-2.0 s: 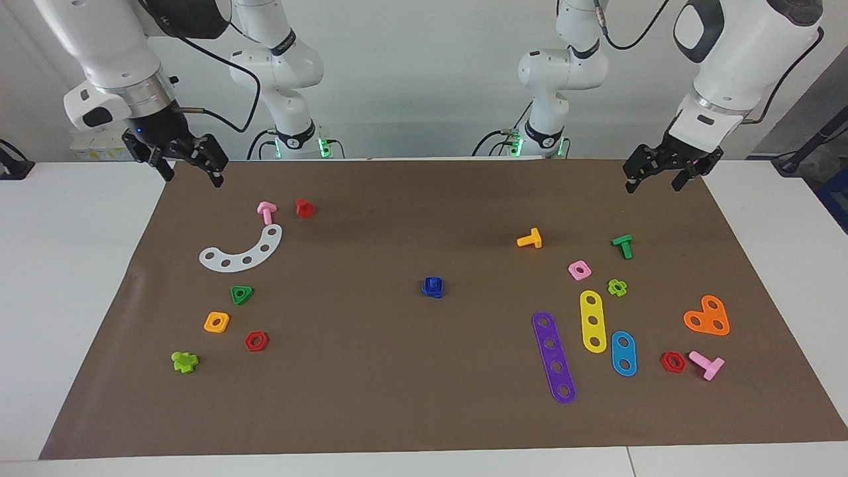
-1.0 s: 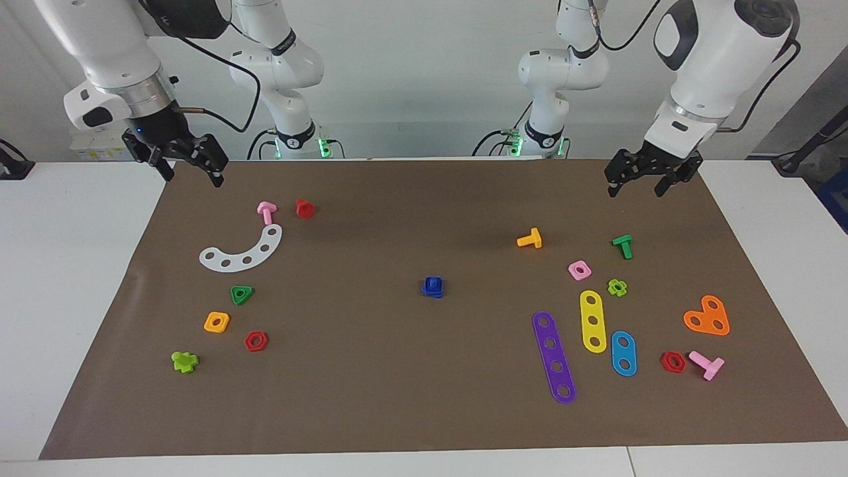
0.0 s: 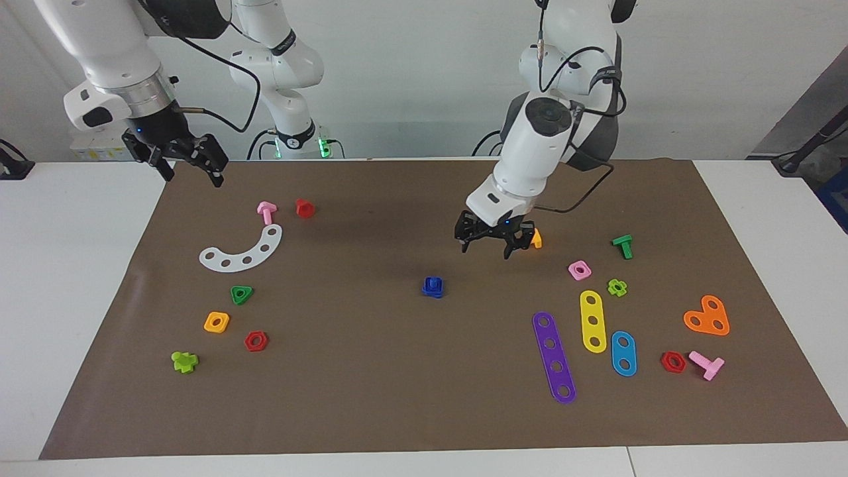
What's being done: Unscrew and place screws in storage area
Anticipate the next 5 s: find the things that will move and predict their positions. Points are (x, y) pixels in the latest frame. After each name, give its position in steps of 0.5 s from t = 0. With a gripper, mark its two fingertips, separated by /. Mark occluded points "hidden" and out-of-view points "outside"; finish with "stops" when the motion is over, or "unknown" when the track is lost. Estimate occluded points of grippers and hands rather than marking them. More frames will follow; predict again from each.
robot's left gripper: (466, 249)/(505, 255) (425, 273)/(461, 278) (426, 284)/(461, 290) (421, 285)/(453, 290) (421, 286)/(452, 291) (419, 285)/(448, 291) (420, 285)/(446, 290) (424, 285)/(445, 289) stops

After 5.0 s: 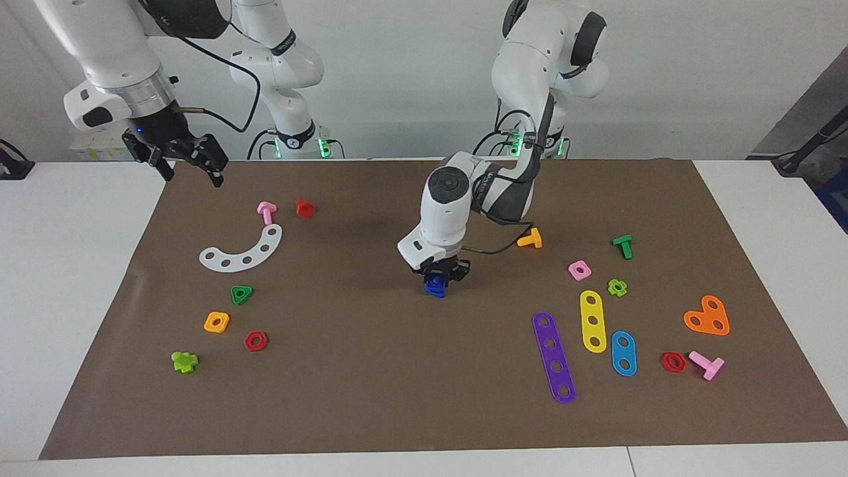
blue square nut: (436, 280) (459, 281) (521, 299) (554, 296) stops
robot's left gripper: (426, 280)/(444, 283) (438, 277)/(458, 279) (513, 296)/(534, 298) (544, 293)/(562, 297) (542, 285)/(579, 292) (607, 247)/(647, 251) (644, 193)/(689, 194) (645, 184)/(691, 184) (639, 187)/(683, 187) stops
robot's right gripper: (170, 176)/(217, 182) (170, 176)/(217, 182) (170, 176)/(217, 182) (170, 176)/(217, 182) (170, 176)/(217, 182) (170, 176)/(216, 182) (182, 180)/(229, 183) (297, 211)/(341, 214) (415, 257)/(454, 261) (417, 278)/(454, 280) (422, 281)/(451, 280)

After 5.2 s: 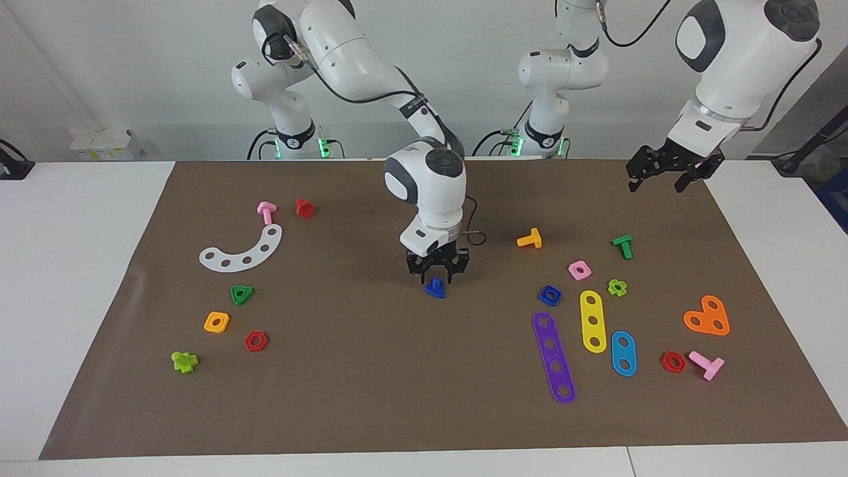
blue triangle-head screw: (436, 288) (436, 288) (436, 288) (434, 289) (404, 289) (330, 291) (288, 296) (274, 298) stops
robot's left gripper: (637, 186)/(680, 186) (654, 182)/(699, 181) (665, 188)/(710, 186) (656, 190)/(700, 189) stops
robot's right gripper: (423, 282)/(448, 281) (427, 283)/(444, 283) (429, 285)/(445, 285) (432, 286)/(439, 286) (412, 286)/(420, 286) (321, 285)/(329, 286) (276, 295)/(284, 295) (269, 295)/(277, 295) (261, 293)/(287, 294) (205, 246)/(248, 250) (172, 178)/(216, 184)

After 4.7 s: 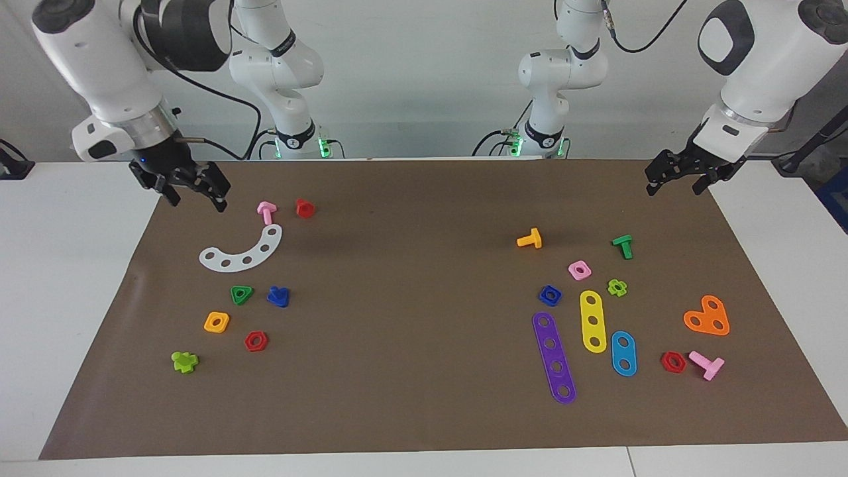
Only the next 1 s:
robot's right gripper: (178, 205)/(222, 210) (173, 180)/(218, 184) (166, 176)/(214, 179)

